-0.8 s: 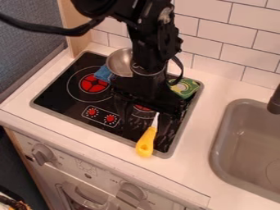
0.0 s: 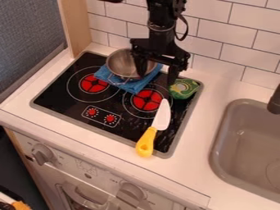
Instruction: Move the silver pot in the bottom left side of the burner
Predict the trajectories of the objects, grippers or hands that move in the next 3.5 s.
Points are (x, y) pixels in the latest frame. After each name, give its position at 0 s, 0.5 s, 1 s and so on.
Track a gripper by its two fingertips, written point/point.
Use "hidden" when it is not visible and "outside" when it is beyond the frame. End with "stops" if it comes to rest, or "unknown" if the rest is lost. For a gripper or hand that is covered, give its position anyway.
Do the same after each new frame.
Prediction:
silver pot: (131, 65) (131, 65) (128, 64) (100, 62) (61, 85) (50, 92) (56, 94) (54, 94)
black robot gripper: (141, 76)/(171, 85) (139, 70)/(162, 76) (144, 74)/(152, 77) (118, 57)/(125, 59) (74, 80)/(80, 83) (65, 89)/(73, 93) (66, 75)/(86, 79) (71, 75)/(100, 84)

